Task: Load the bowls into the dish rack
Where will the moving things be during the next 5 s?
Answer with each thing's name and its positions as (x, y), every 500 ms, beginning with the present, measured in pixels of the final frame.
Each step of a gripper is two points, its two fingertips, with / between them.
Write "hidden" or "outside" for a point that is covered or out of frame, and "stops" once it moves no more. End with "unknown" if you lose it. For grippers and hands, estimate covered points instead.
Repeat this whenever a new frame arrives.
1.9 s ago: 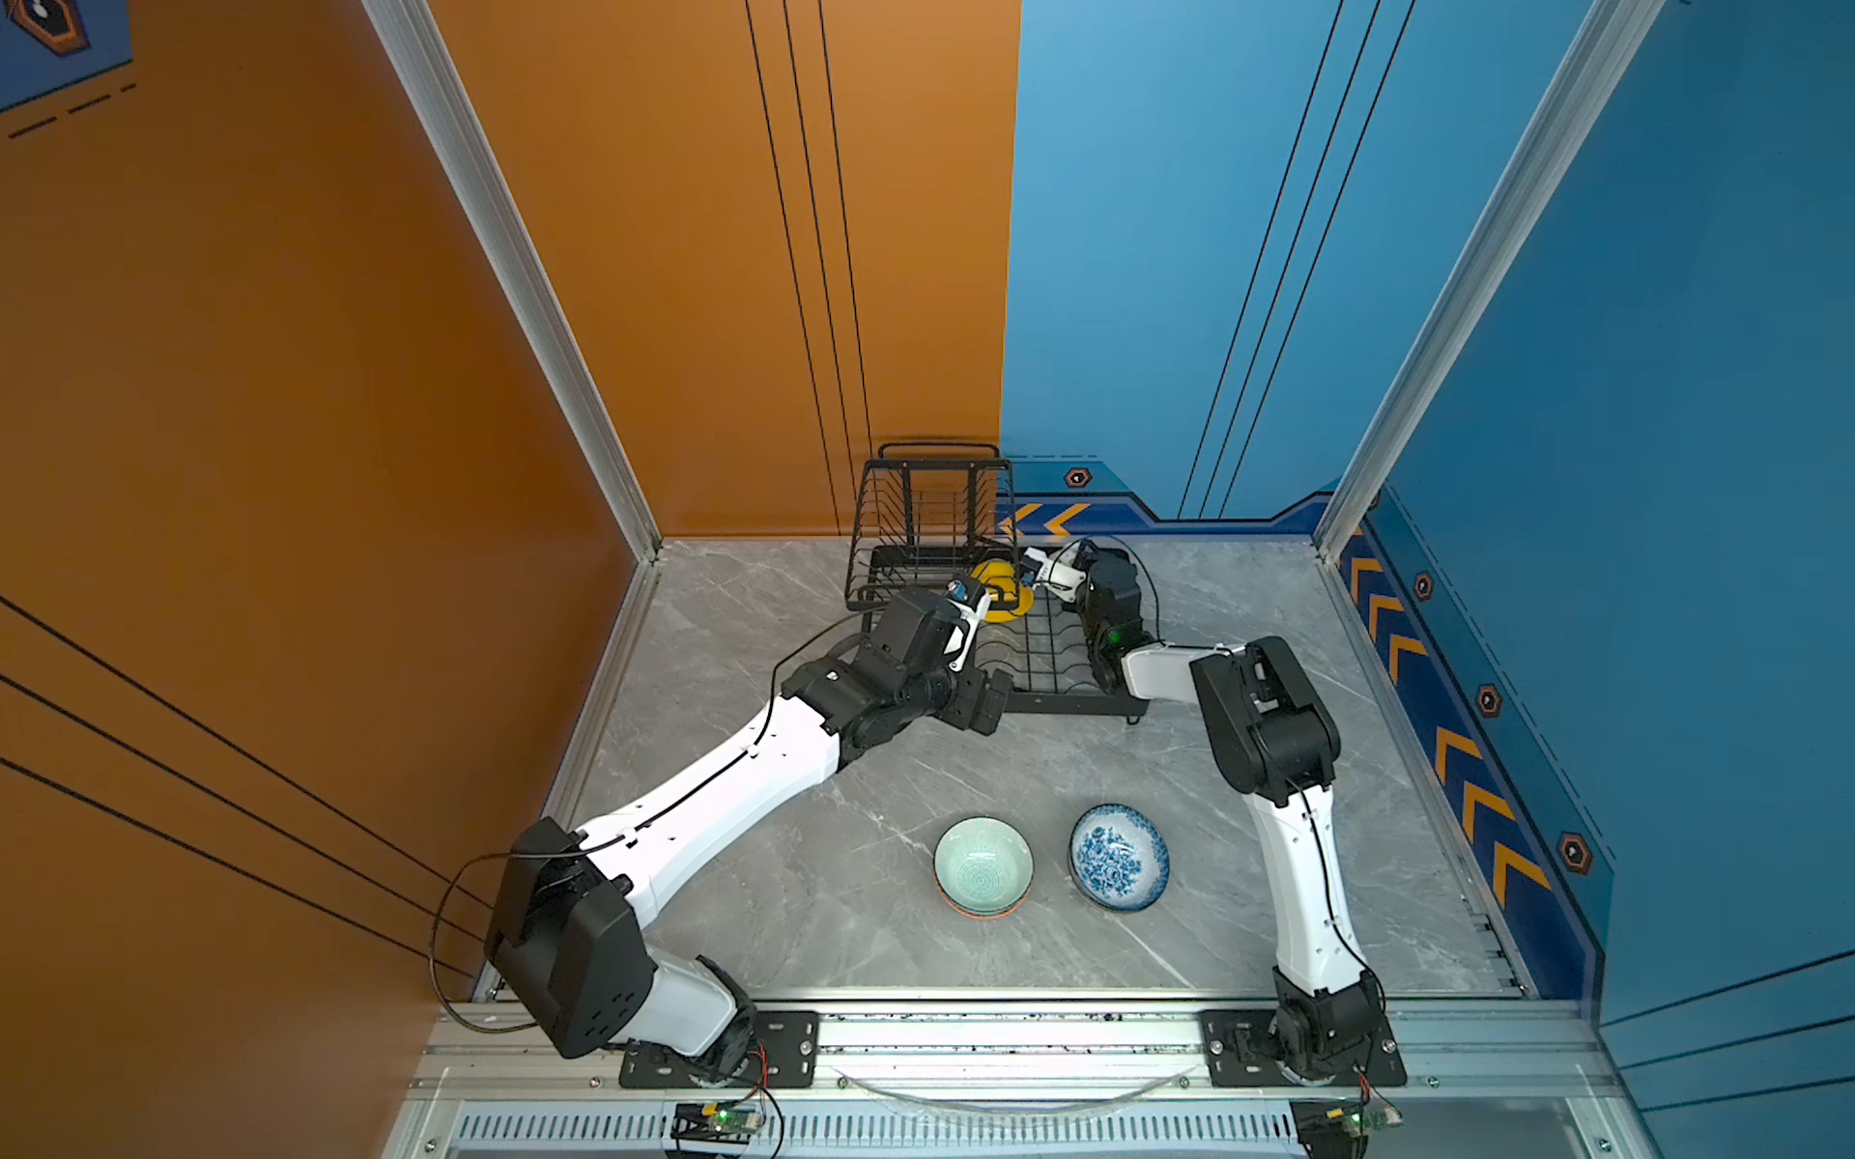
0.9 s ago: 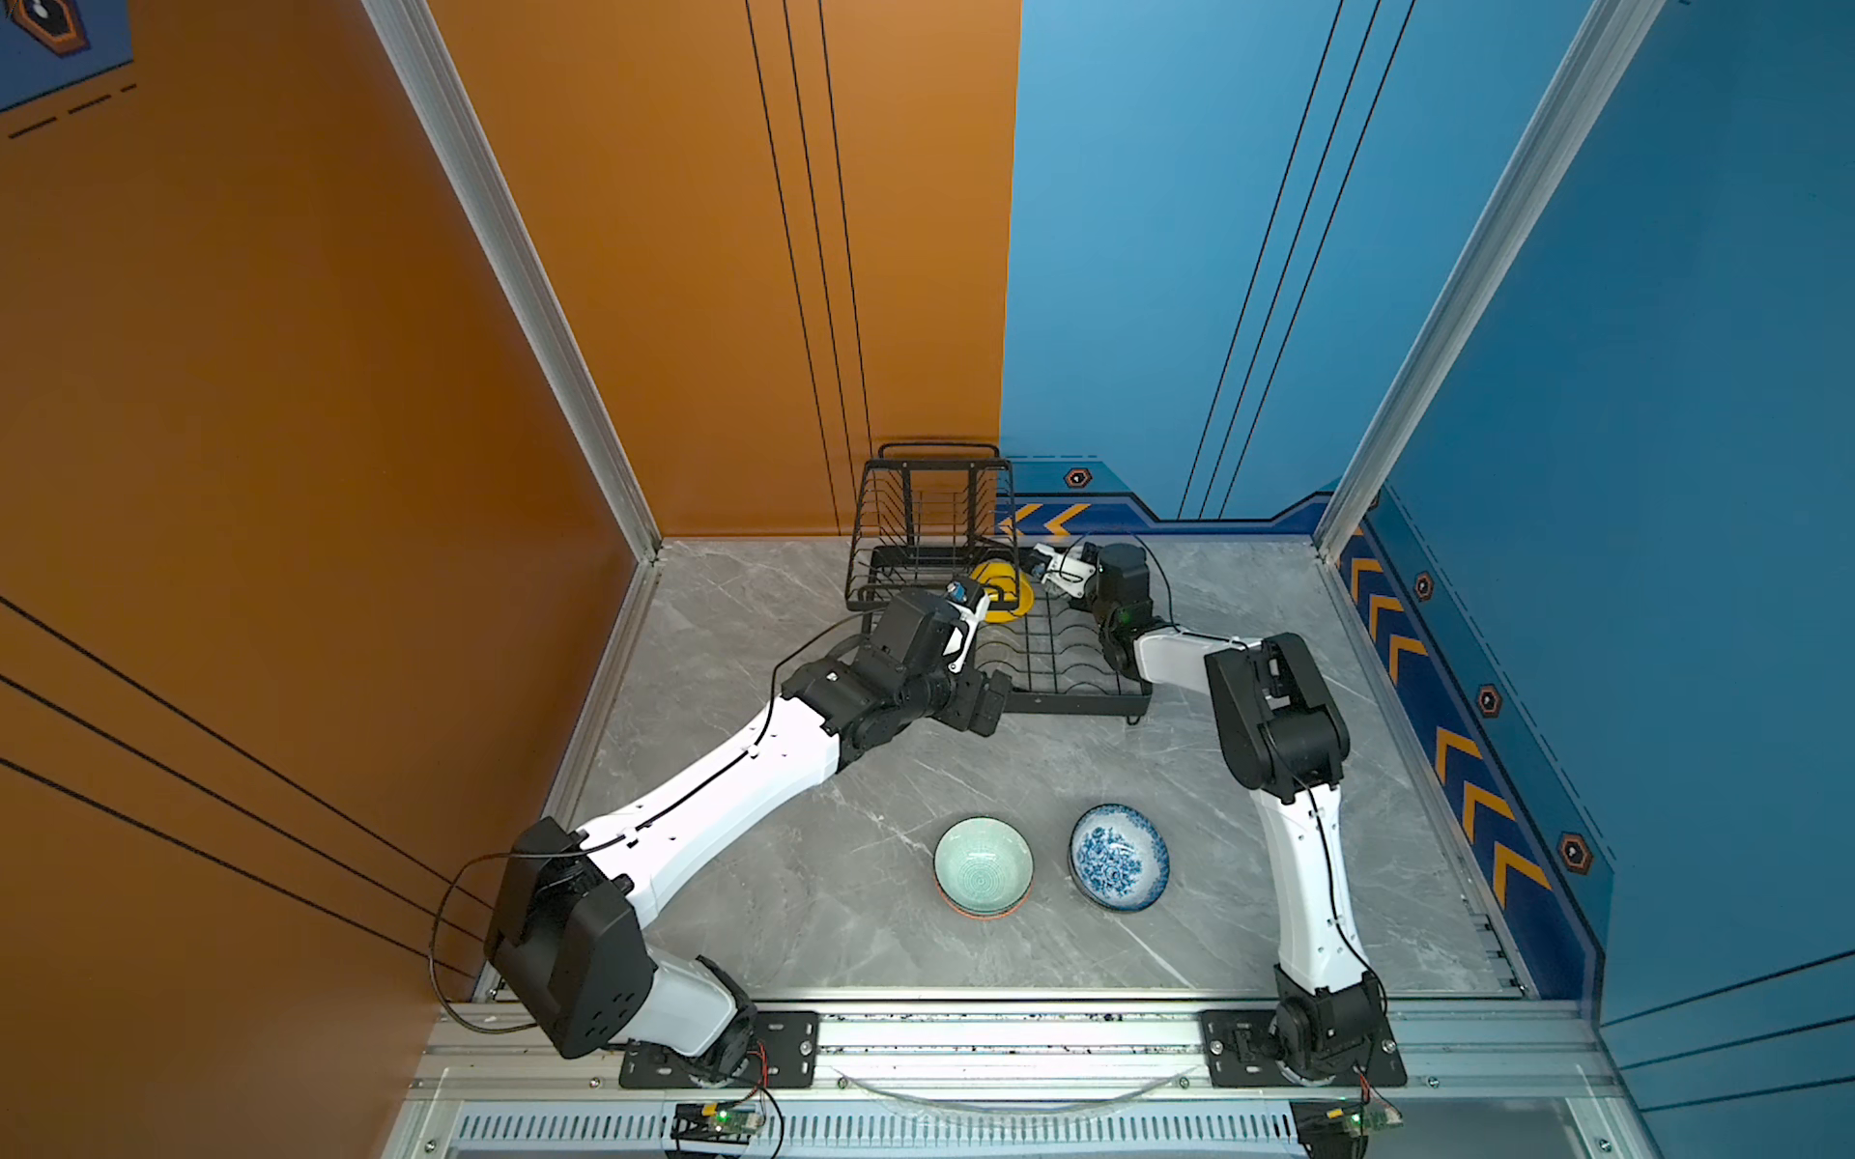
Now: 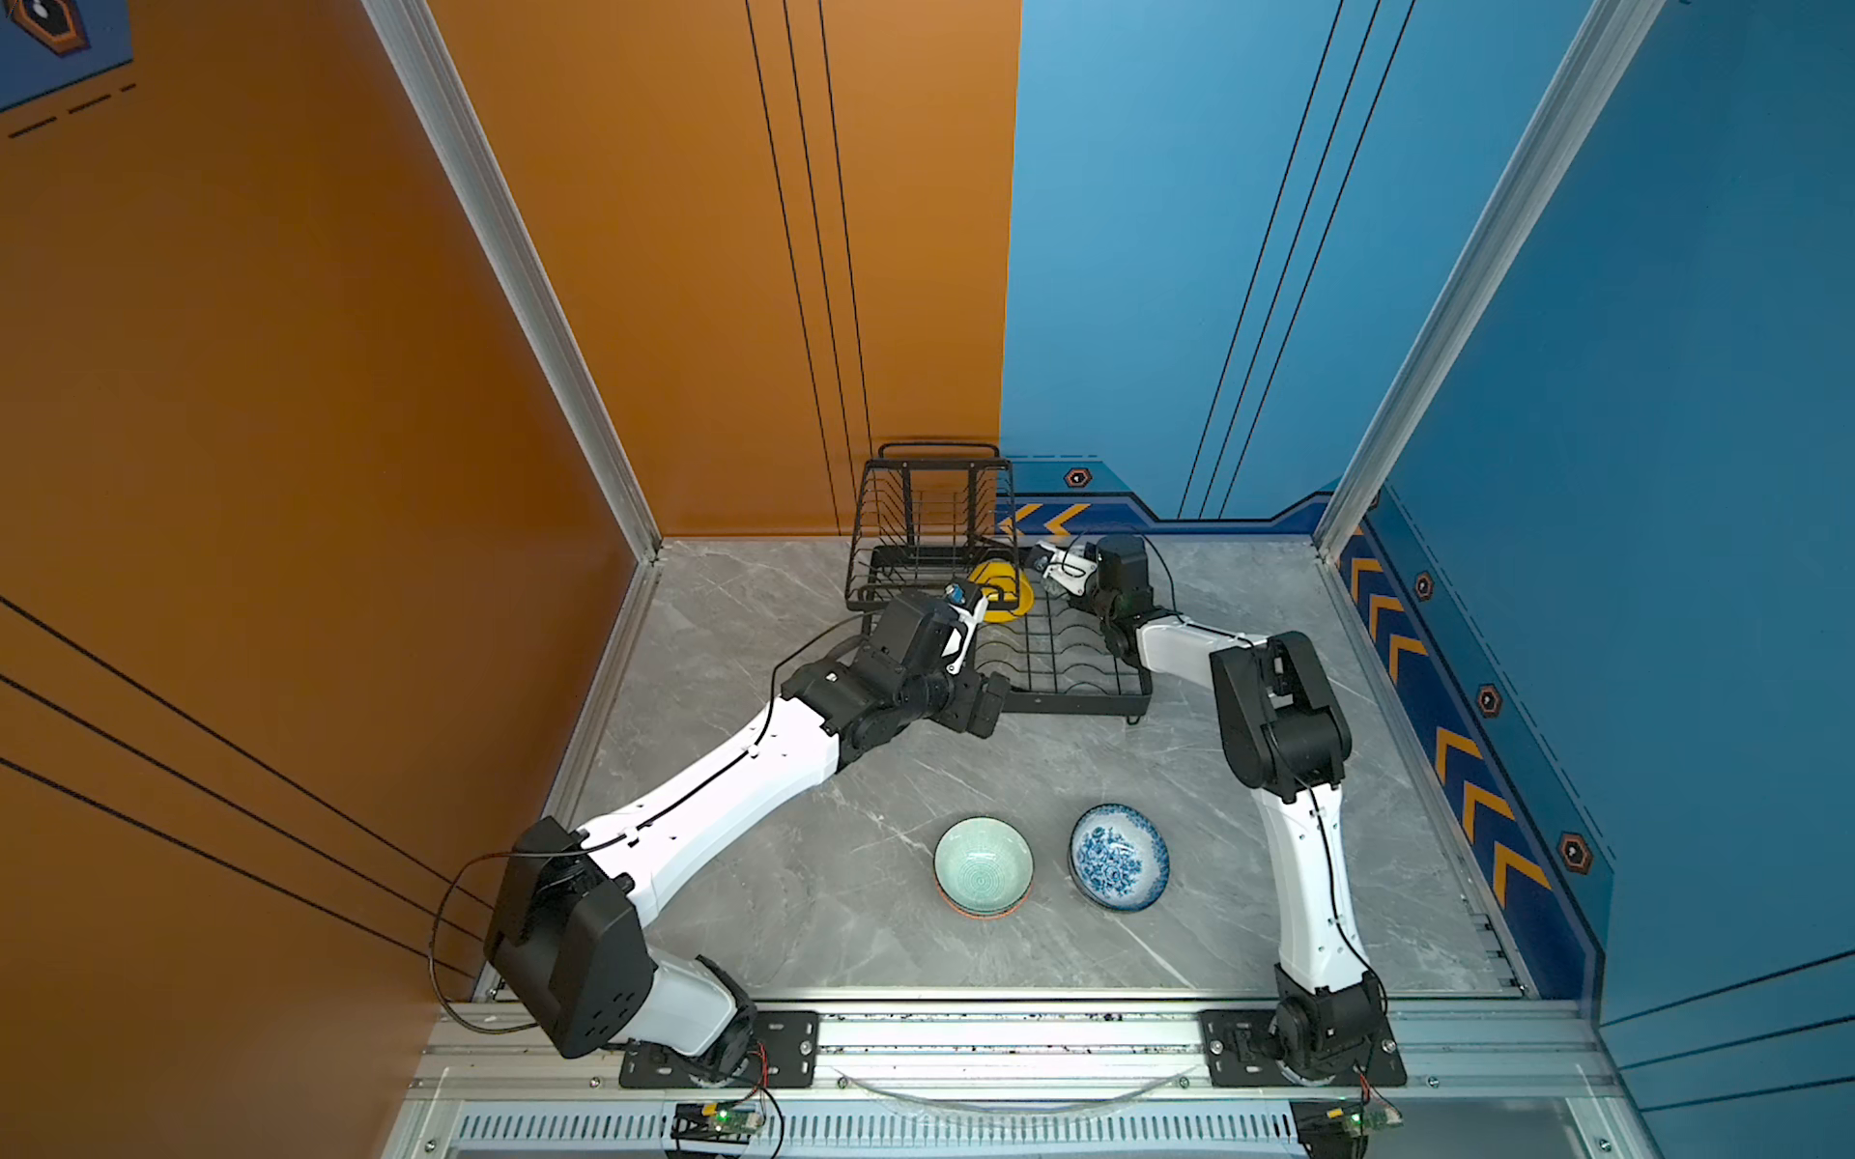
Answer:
robot's left gripper: (939, 664)/(1006, 692) (940, 664)/(1007, 693) (936, 666)/(1003, 695) (920, 685)/(987, 714) (902, 725)/(970, 752) (894, 791)/(962, 817) (910, 843)/(958, 856) (928, 854)/(946, 859) stops
robot's right gripper: (1081, 565)/(1091, 544) (1075, 578)/(1097, 536) (1079, 569)/(1113, 518) (1085, 556)/(1137, 510) (1090, 602)/(1156, 577) (1092, 635)/(1159, 622) (1093, 639)/(1160, 626) (1094, 649)/(1162, 636) stops

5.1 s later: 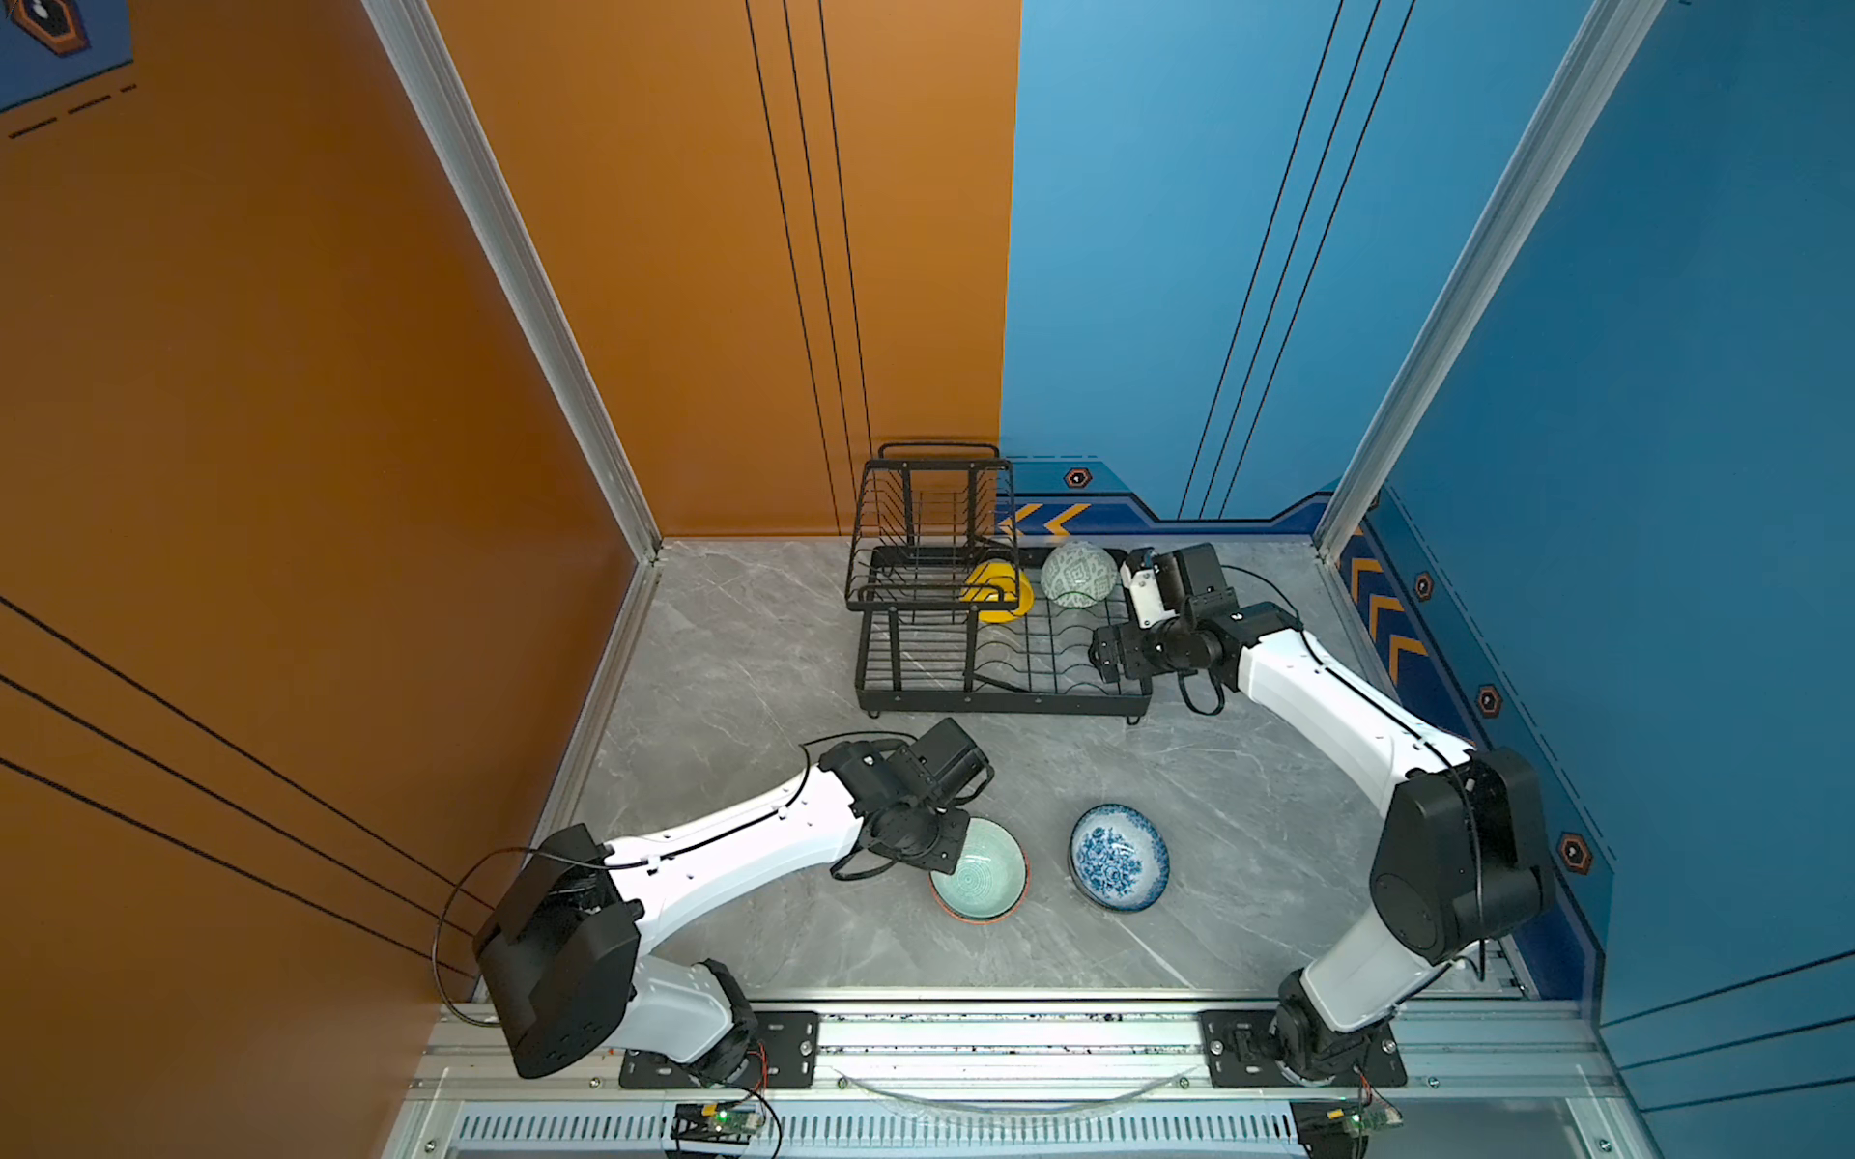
pale green bowl: (977, 866) (977, 866) (977, 867) (974, 869) (979, 850) (998, 805) (1018, 759) (1034, 719) (1039, 693) stops
robot's left gripper: (936, 847)/(939, 848) (930, 851)/(941, 854) (938, 852)/(941, 853) (935, 850)/(939, 852) (940, 830)/(943, 832) (942, 793)/(946, 795) (983, 740)/(987, 742) (990, 690)/(993, 692) (996, 665)/(1000, 667) stops
robot's right gripper: (1095, 655)/(1162, 642) (1095, 655)/(1162, 642) (1095, 656)/(1162, 643) (1095, 657)/(1162, 644) (1096, 657)/(1163, 644) (1094, 655)/(1160, 642) (1099, 627)/(1166, 621) (1067, 670)/(1127, 658) (1060, 691)/(1098, 685) (1061, 677)/(1084, 675) (1060, 680)/(1069, 679)

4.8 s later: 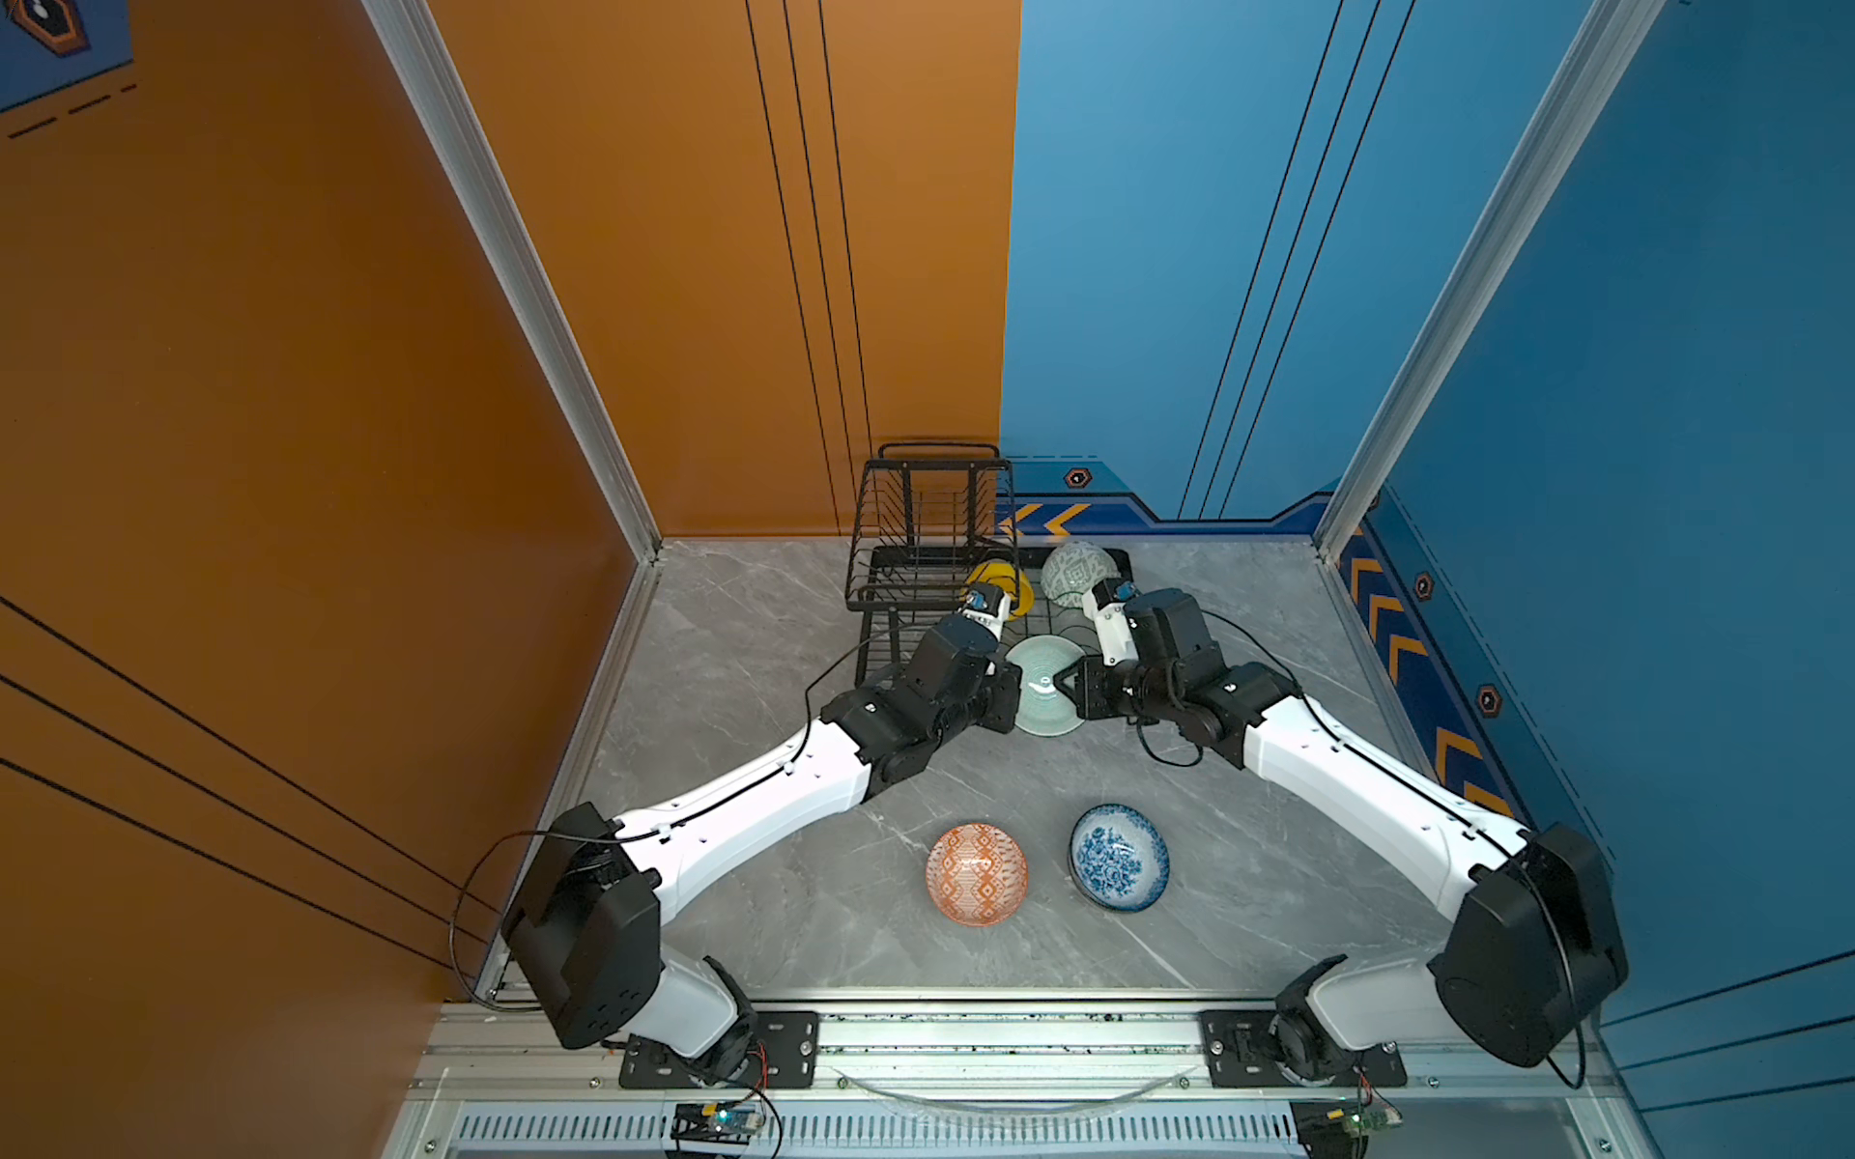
pale green bowl: (1046, 684) (1048, 687) (1054, 690) (1063, 693) (1074, 694) (1075, 687) (1064, 668) (1056, 650) (1049, 635) (1042, 625) (1032, 623)
robot's left gripper: (1007, 668)/(1011, 668) (1006, 670)/(1011, 671) (954, 669)/(1025, 697) (911, 680)/(982, 706) (899, 689)/(969, 713) (897, 697)/(966, 721) (897, 693)/(966, 717) (897, 682)/(967, 708) stops
robot's right gripper: (1061, 679)/(1070, 678) (1061, 680)/(1069, 679) (1071, 681)/(1080, 679) (1083, 678)/(1092, 674) (1095, 670)/(1104, 663) (1101, 652)/(1107, 644) (1089, 623)/(1093, 616) (1081, 617)/(1083, 611) (1066, 592)/(1069, 586) (1054, 584)/(1056, 579) (1047, 587)/(1049, 581)

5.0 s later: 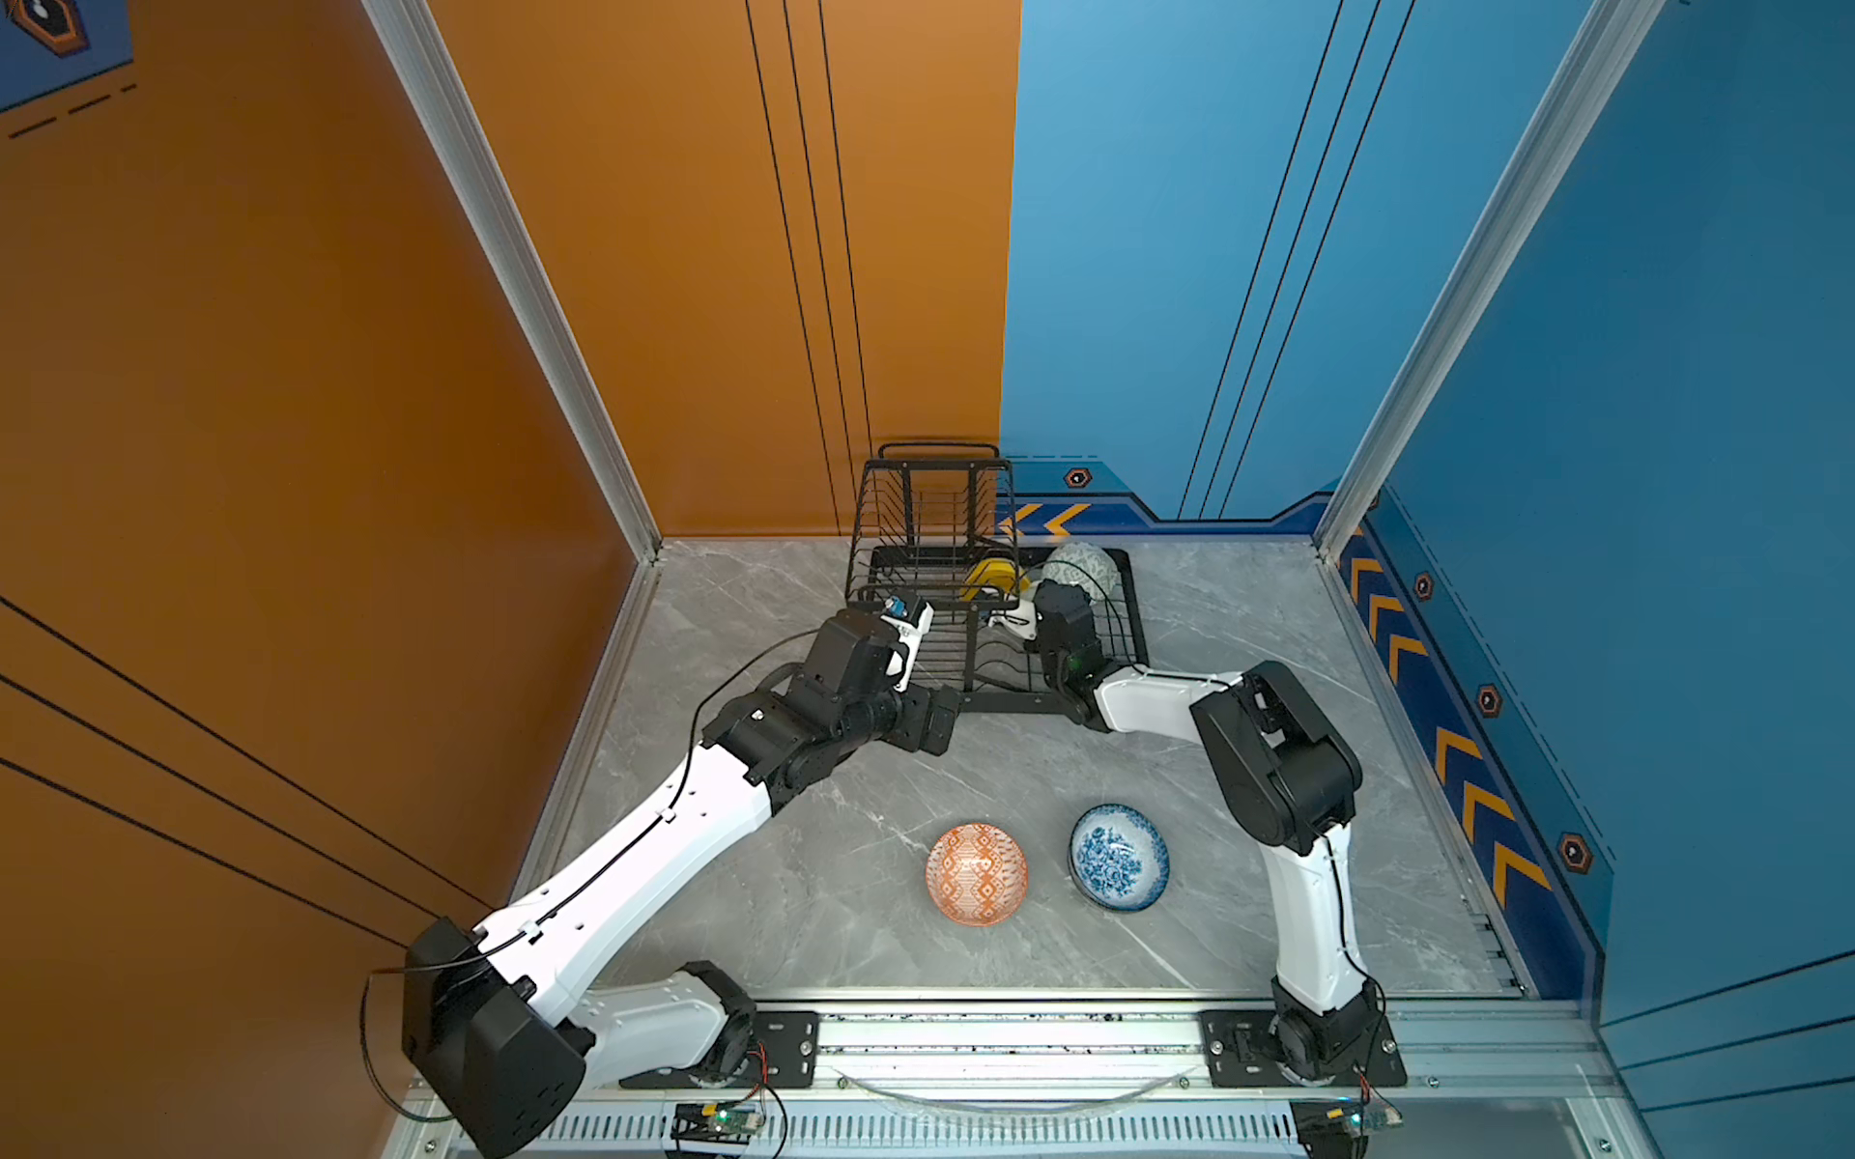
robot's right gripper: (1047, 587)/(1049, 581) (1033, 584)/(1035, 578) (1021, 590)/(1023, 584) (1004, 602)/(1007, 596) (1005, 601)/(1007, 596) (1006, 600)/(1009, 594) (1006, 602)/(1010, 594) (1008, 617)/(1017, 595) (1006, 637)/(1027, 585) stops

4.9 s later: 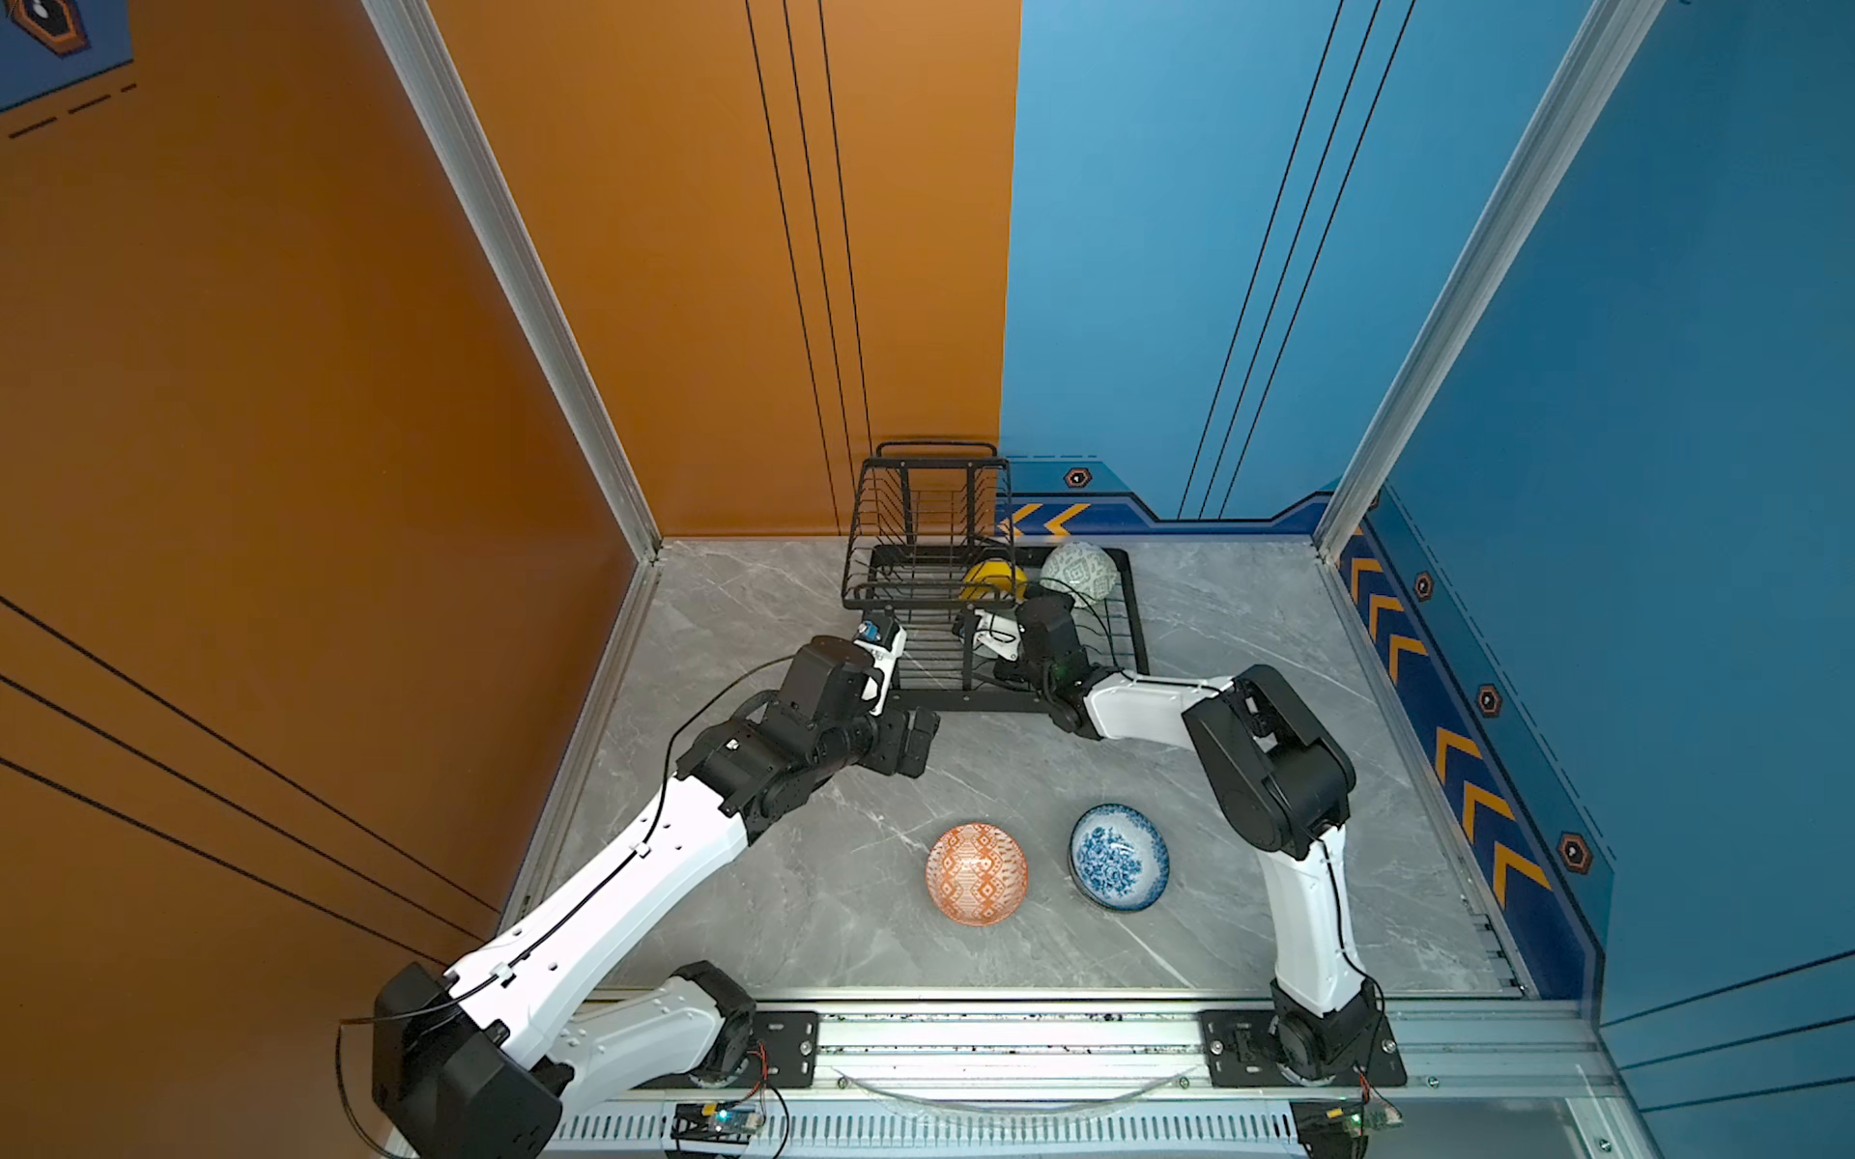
robot's left gripper: (864, 699)/(936, 723) (864, 699)/(936, 723) (861, 701)/(933, 724) (858, 701)/(930, 723) (857, 707)/(928, 730) (866, 734)/(937, 759) (879, 783)/(949, 808) (892, 837)/(961, 858) (911, 861)/(972, 877) (934, 869)/(969, 878) (948, 864)/(956, 865)
robot's right gripper: (1011, 641)/(1033, 584) (1029, 637)/(1054, 581) (1050, 643)/(1077, 587) (1074, 630)/(1115, 579) (1089, 624)/(1149, 582) (1094, 640)/(1162, 611) (1088, 656)/(1155, 632) stops

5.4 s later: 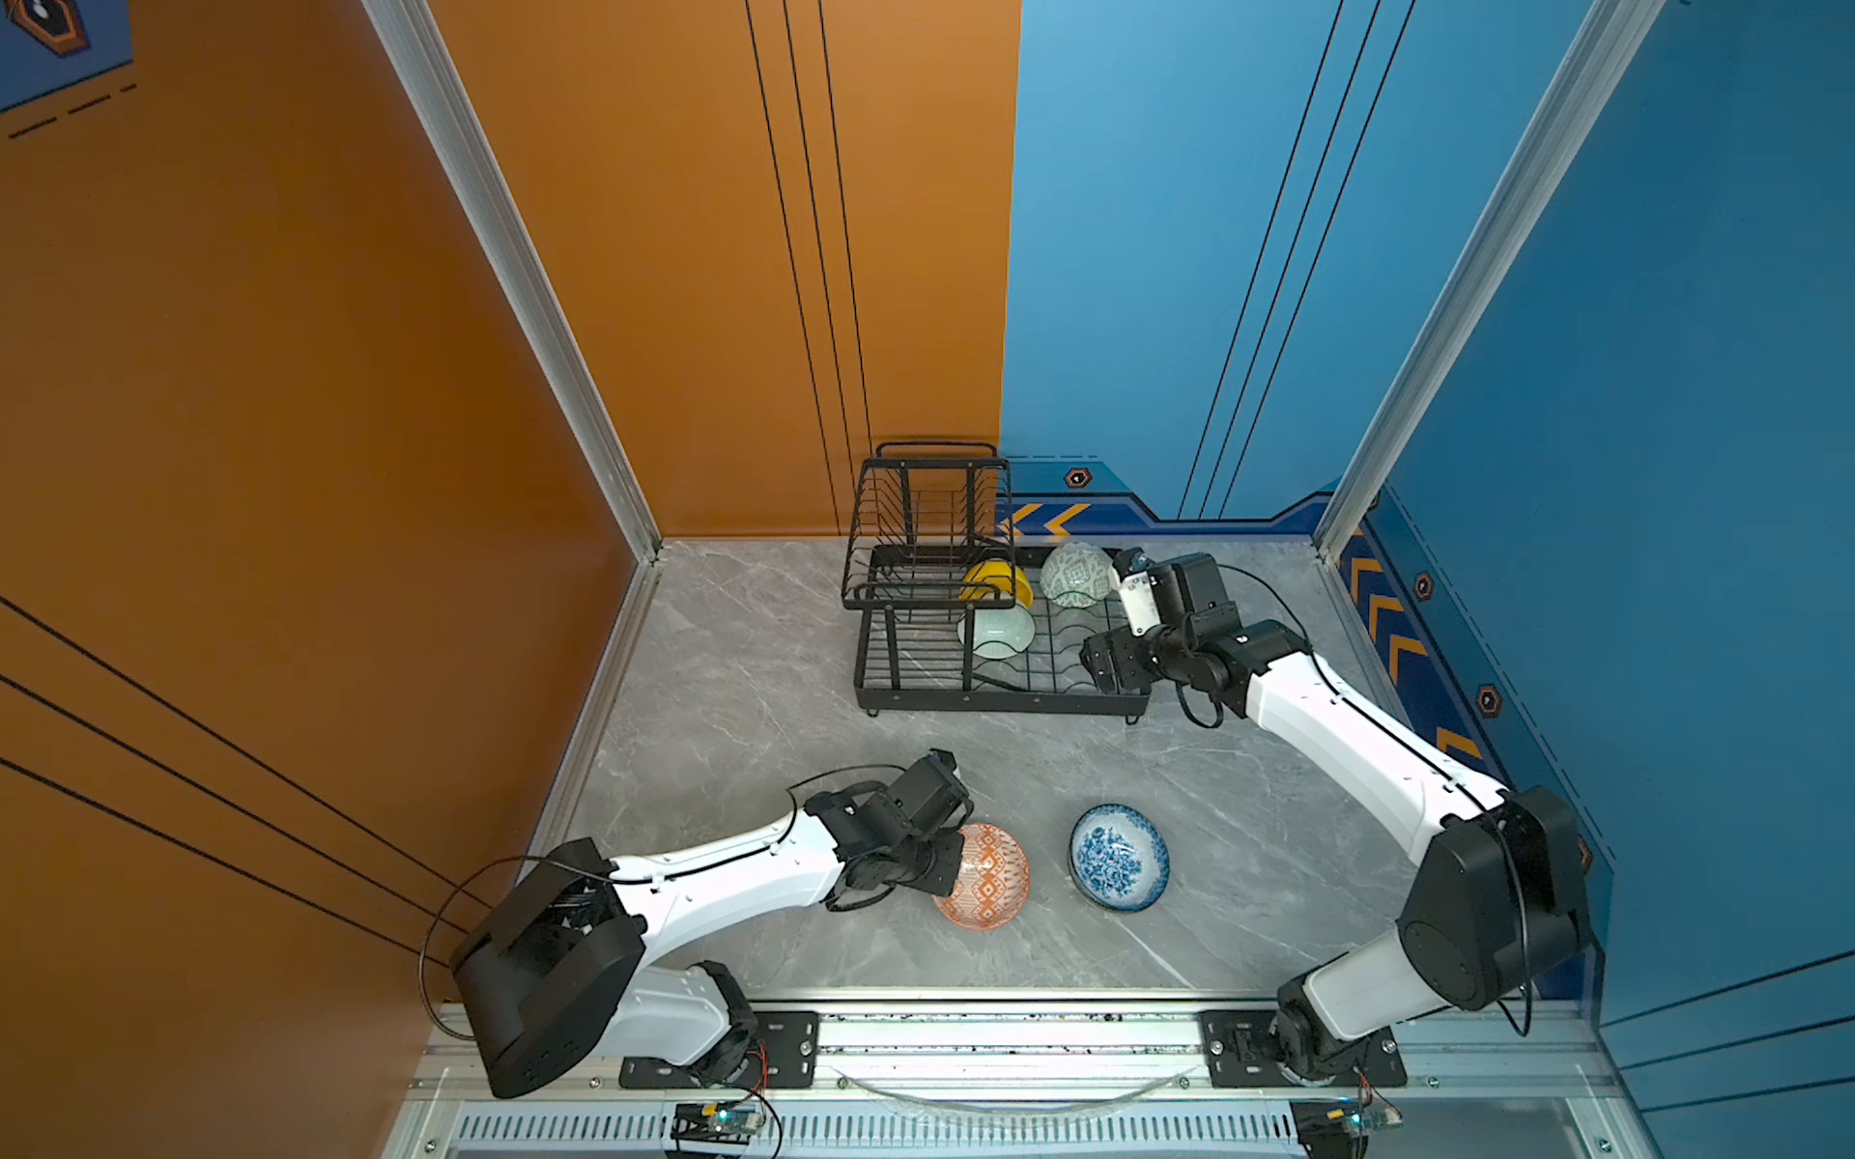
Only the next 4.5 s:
orange patterned bowl: (980, 875) (986, 812) (992, 749) (1018, 707) (1033, 694) (1032, 691) (1033, 690) (1035, 690) (1039, 697) (1054, 696)
robot's left gripper: (943, 861)/(947, 862) (938, 825)/(942, 826) (942, 727)/(947, 729) (984, 674)/(988, 676) (996, 669)/(1001, 671) (999, 666)/(1004, 668) (998, 662)/(1003, 664) (1001, 664)/(1006, 666) (995, 668)/(1031, 686) (964, 666)/(1032, 703)
robot's right gripper: (1087, 656)/(1154, 634) (1087, 656)/(1155, 634) (1088, 640)/(1154, 621) (1058, 665)/(1118, 641) (1046, 680)/(1095, 662) (1029, 690)/(1068, 676) (1032, 691)/(1054, 684) (1041, 686)/(1052, 683) (1044, 690)/(1056, 687) (1066, 688)/(1078, 684)

